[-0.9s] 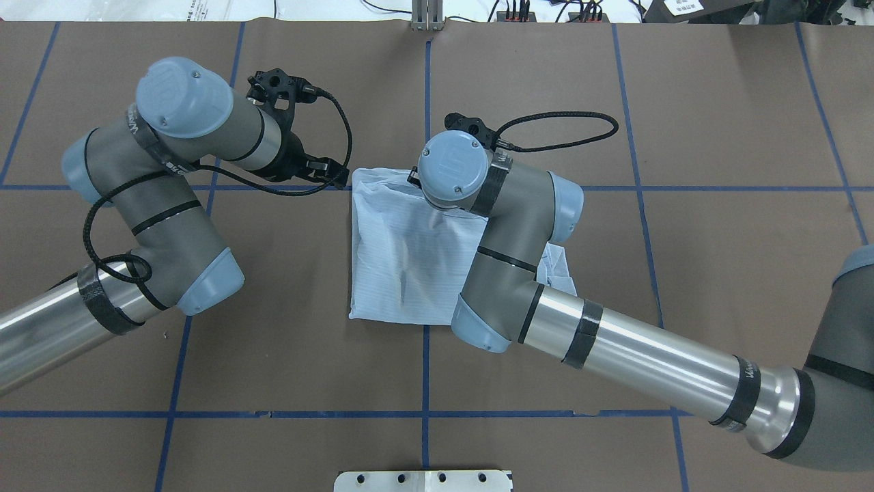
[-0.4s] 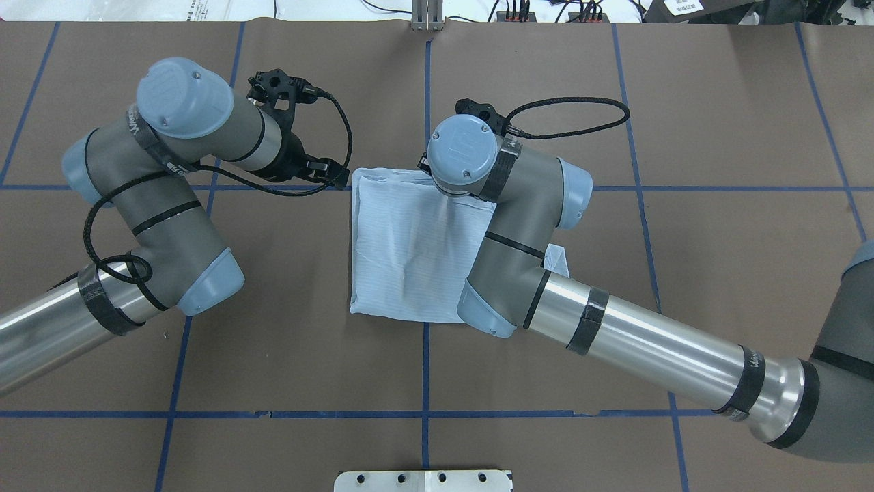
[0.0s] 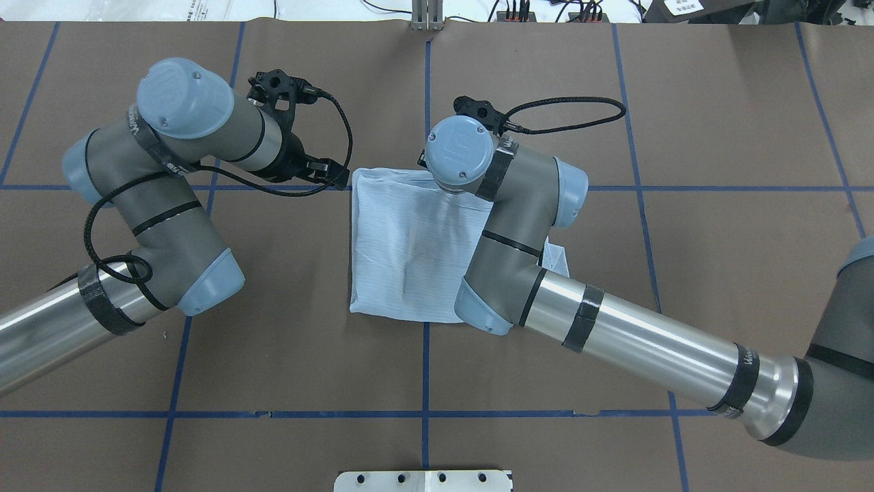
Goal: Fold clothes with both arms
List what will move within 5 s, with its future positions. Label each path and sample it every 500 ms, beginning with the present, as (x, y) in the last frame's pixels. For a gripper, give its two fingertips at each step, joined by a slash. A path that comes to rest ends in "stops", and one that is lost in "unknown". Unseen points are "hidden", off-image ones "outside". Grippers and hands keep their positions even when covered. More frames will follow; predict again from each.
robot's left gripper: (294, 173)/(341, 184) (298, 182)/(346, 190) (323, 237)/(370, 242) (326, 265)/(374, 271) (319, 274)/(367, 282) (311, 279)/(358, 287) (314, 267)/(364, 276) (257, 215)/(311, 231) (121, 162)/(174, 191) outside/(16, 162) outside
robot's right gripper: (452, 178)/(459, 181) (435, 153)/(473, 167) (475, 121)/(525, 134) (500, 118)/(550, 129) (501, 120)/(551, 131) (502, 121)/(552, 131) (508, 121)/(559, 131) (595, 114)/(647, 115) (739, 132)/(789, 123) (855, 177)/outside outside

